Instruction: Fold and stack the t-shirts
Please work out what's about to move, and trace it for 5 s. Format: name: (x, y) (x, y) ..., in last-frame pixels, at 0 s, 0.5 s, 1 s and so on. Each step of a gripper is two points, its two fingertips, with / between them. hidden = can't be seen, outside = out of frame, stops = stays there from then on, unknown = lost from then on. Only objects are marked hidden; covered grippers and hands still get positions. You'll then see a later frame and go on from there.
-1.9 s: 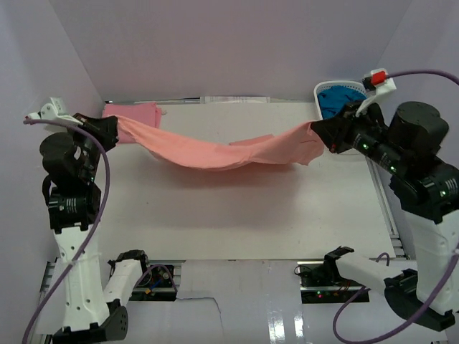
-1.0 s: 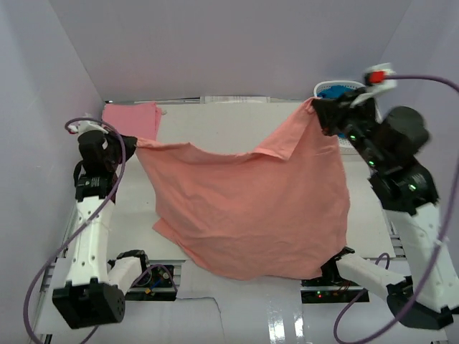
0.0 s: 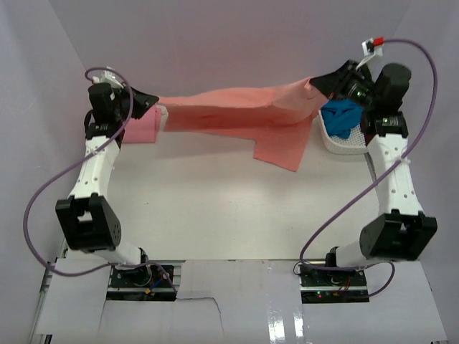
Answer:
salmon t-shirt: (255, 117) (237, 155) (247, 185) (245, 187) (246, 184) (233, 151) (239, 99) (240, 144) (242, 159) stops
robot's left gripper: (158, 98)/(158, 97) (159, 148)/(160, 148) (149, 130)/(149, 130) (108, 112)/(109, 111) (103, 98)/(103, 98) (141, 89)/(141, 89) (142, 73)/(143, 73) (167, 188)/(167, 188) (157, 191)/(157, 190) (150, 196)/(151, 195) (152, 185)/(152, 185)
robot's right gripper: (311, 79)/(312, 79) (293, 159)/(293, 159) (310, 139)/(311, 138) (357, 137)/(357, 136) (384, 99)/(385, 99) (313, 58)/(314, 57) (328, 54)/(329, 54) (294, 193)/(294, 194) (301, 212)/(302, 212) (311, 210)/(312, 210) (310, 192)/(311, 193)

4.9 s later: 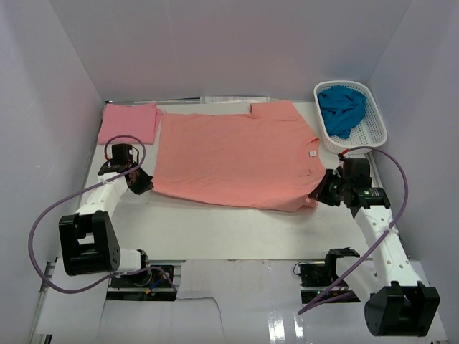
salmon t-shirt: (241, 158) (240, 152) (239, 150) (239, 147) stops
robot's left gripper: (151, 187)/(151, 187) (153, 179)/(153, 179) (151, 168)/(151, 167) (152, 167)/(152, 167) (153, 160)/(153, 160) (154, 157)/(154, 157) (155, 160)/(155, 160) (154, 159)/(154, 158) (155, 161)/(155, 161) (151, 164)/(157, 158) (141, 157)/(158, 142)
robot's right gripper: (311, 195)/(311, 195) (310, 170)/(310, 171) (307, 155)/(308, 155) (304, 148)/(305, 148) (303, 141)/(303, 142) (302, 137)/(302, 137) (300, 136)/(301, 136) (299, 132)/(300, 132) (298, 134)/(298, 134) (295, 126)/(299, 128) (288, 133)/(295, 136)

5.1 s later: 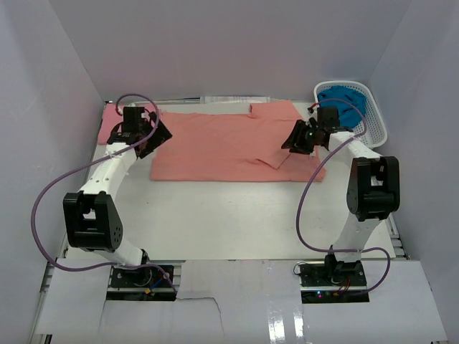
salmon t-shirt: (239, 145) (239, 145) (239, 145) (239, 145) (239, 145) (239, 145) (239, 145) (239, 145) (239, 145) (239, 155) (238, 175)
robot's left gripper: (153, 149)/(171, 136) (202, 160)/(221, 154) (211, 164)/(230, 158) (208, 165)/(227, 159) (206, 166)/(226, 160) (206, 167)/(225, 162) (175, 153)/(196, 144) (165, 168)/(185, 161) (170, 171)/(191, 168) (170, 182)/(192, 179) (165, 216)/(186, 206)
robot's right gripper: (283, 146)/(290, 150) (276, 162)/(283, 166) (272, 164)/(279, 168) (273, 167)/(273, 167) (264, 137)/(265, 137) (255, 133)/(262, 137) (272, 143)/(282, 146) (288, 168)/(300, 170) (288, 173)/(300, 174) (291, 186)/(303, 187) (293, 204)/(306, 206)

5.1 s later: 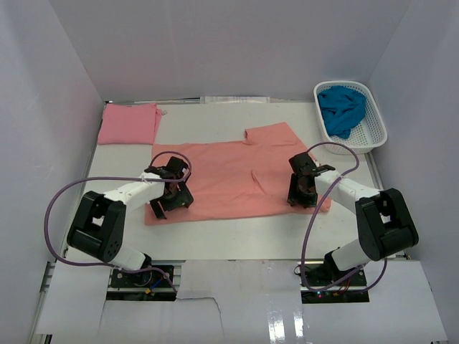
salmon t-shirt: (238, 178) (237, 184) (237, 185) (237, 185) (237, 185) (237, 185) (237, 186) (235, 190) stops
robot's left gripper: (164, 218)/(186, 207) (162, 201)/(184, 190) (206, 136)/(227, 129) (224, 160)/(244, 156) (227, 158)/(247, 155) (222, 162)/(243, 161) (220, 162)/(241, 161) (219, 166)/(240, 165) stops
robot's right gripper: (293, 205)/(306, 207) (293, 191)/(307, 193) (274, 116)/(295, 118) (284, 132)/(301, 135) (280, 130)/(293, 132) (284, 133)/(284, 133) (279, 139)/(279, 139) (283, 168)/(285, 169) (277, 166)/(288, 167) (270, 163)/(276, 164) (266, 172)/(270, 172)

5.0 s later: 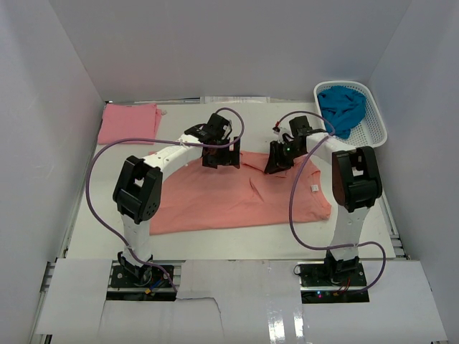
robot's left gripper: (218, 167)/(239, 167) (217, 167)/(239, 167) (216, 166)/(238, 167) (205, 162)/(227, 161) (177, 149)/(199, 143) (163, 154)/(185, 147) (150, 161)/(170, 151) (138, 155)/(157, 142) (136, 153)/(154, 141) (140, 154)/(153, 146) (144, 156)/(154, 150)
robot's right gripper: (266, 172)/(270, 172) (270, 169)/(279, 170) (276, 162)/(285, 165) (277, 164)/(285, 166) (279, 163)/(288, 165) (283, 163)/(289, 164) (281, 165)/(288, 166) (283, 166)/(284, 166) (285, 153)/(285, 153) (285, 143)/(286, 143) (285, 144)/(286, 144)

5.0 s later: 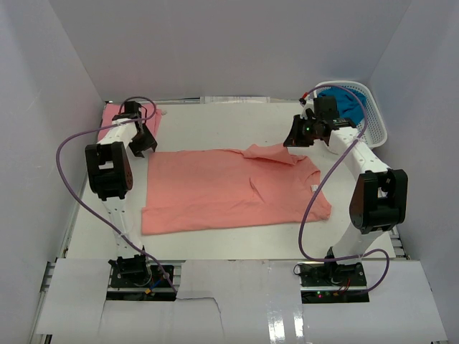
salmon t-shirt: (236, 188) (236, 188) (236, 186) (237, 183) (237, 184) (236, 187) (236, 191) (237, 195) (237, 197) stops
robot's left gripper: (143, 156)/(154, 150) (148, 154)/(151, 152) (151, 153)/(151, 153) (149, 155)/(149, 155) (147, 161)/(147, 161) (145, 158)/(145, 158) (142, 160)/(142, 160) (141, 165)/(141, 165) (140, 168)/(140, 168) (141, 175)/(141, 175) (143, 184)/(144, 184)
robot's right gripper: (285, 144)/(286, 144) (285, 143)/(286, 143) (282, 127)/(282, 127) (290, 113)/(290, 113) (297, 118)/(298, 118) (302, 132)/(302, 132) (306, 142)/(307, 142) (313, 153)/(313, 153) (316, 168)/(316, 168) (318, 180)/(318, 180) (313, 198)/(316, 200)

